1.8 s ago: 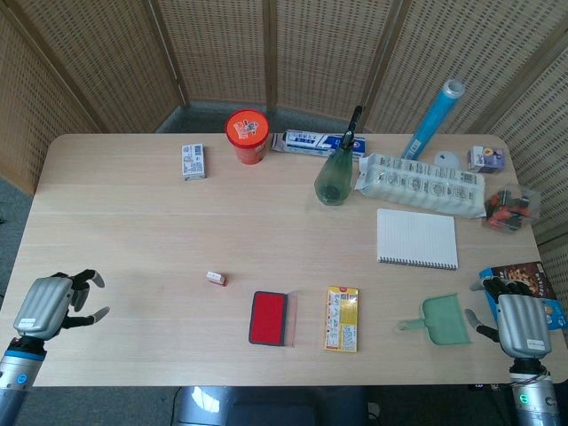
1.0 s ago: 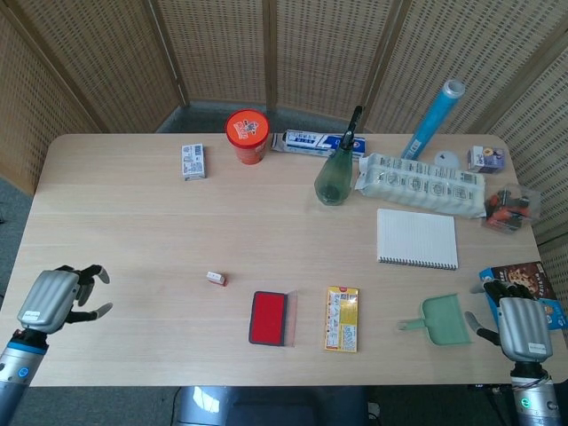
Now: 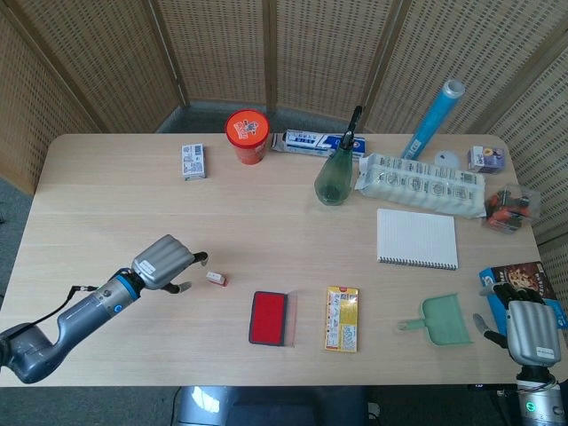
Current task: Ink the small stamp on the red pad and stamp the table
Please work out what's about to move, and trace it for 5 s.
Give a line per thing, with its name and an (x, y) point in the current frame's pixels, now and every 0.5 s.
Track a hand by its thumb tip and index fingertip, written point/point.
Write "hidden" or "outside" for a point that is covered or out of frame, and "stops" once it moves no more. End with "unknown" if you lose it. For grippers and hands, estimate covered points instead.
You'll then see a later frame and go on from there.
small white and red stamp: (217, 279) (217, 279) (217, 279) (217, 279) (217, 279) (217, 278) (228, 280) (249, 296) (262, 310) (266, 315) (267, 318)
left robot hand: (191, 284)/(203, 264) (200, 284)/(212, 267) (209, 285)/(221, 269) (213, 283)/(223, 271) (215, 282)/(221, 272) (215, 281)/(219, 273) (224, 283)/(229, 275) (247, 298)/(252, 291) (261, 312)/(267, 306) (265, 319)/(271, 312) (267, 323)/(272, 316)
right robot hand: (475, 315)/(479, 294) (476, 316)/(481, 294) (478, 316)/(483, 295) (479, 317)/(484, 295) (481, 318)/(486, 297) (483, 319)/(488, 298) (484, 320)/(490, 298) (487, 322)/(494, 300) (493, 325)/(500, 303) (498, 327)/(505, 305) (501, 329)/(509, 306)

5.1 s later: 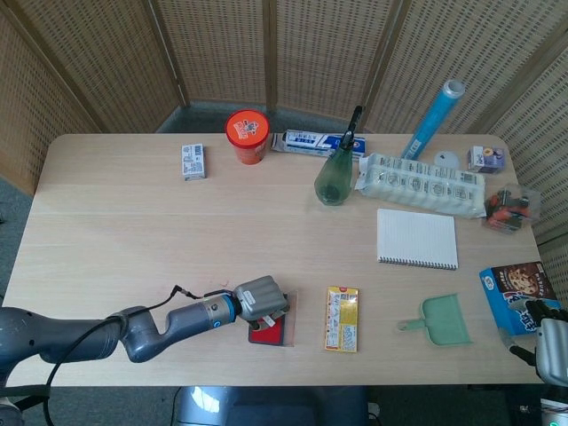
small white and red stamp: (267, 319) (264, 316) (264, 314) (252, 296) (222, 279) (208, 274) (203, 273) stops
left robot hand: (267, 323)/(272, 316) (264, 322)/(269, 314) (263, 319)/(269, 310) (253, 301)/(257, 291) (224, 284)/(226, 273) (210, 279)/(211, 267) (205, 278)/(206, 267) (205, 280)/(205, 268) (204, 280)/(204, 268) stops
right robot hand: (501, 329)/(509, 306) (501, 330)/(509, 308) (501, 330)/(509, 308) (499, 329)/(508, 307) (495, 326)/(502, 305) stops

